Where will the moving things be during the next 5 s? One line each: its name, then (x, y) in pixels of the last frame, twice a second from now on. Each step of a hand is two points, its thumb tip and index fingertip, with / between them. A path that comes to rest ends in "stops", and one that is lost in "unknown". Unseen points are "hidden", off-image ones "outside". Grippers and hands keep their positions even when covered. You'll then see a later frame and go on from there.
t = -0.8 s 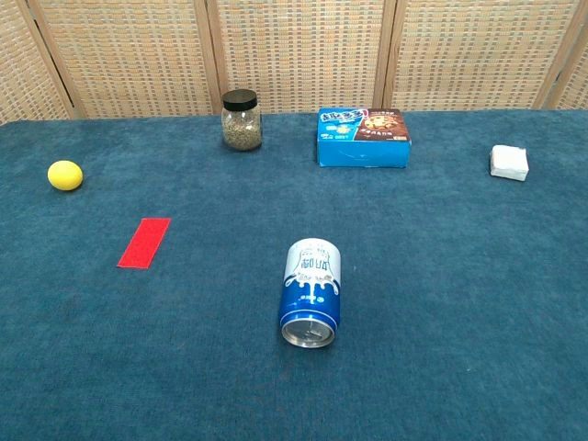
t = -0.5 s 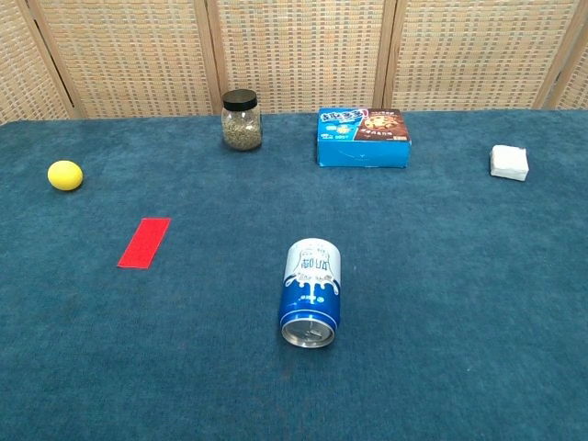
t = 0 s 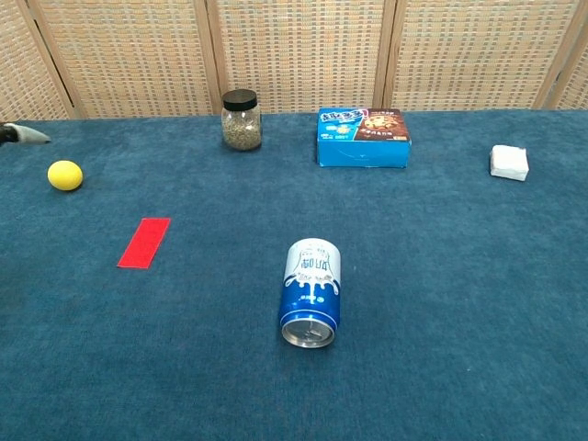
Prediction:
five-fingered robot hand: (0, 202)/(50, 141) (52, 232)/(81, 184) (97, 258)/(109, 221) (113, 266)/(122, 231) (119, 266)/(127, 232) (127, 259)/(135, 224) (134, 238)/(141, 207) (115, 261)/(123, 234) (119, 266)/(122, 245) (122, 268)/(126, 247) (127, 260)/(128, 249)

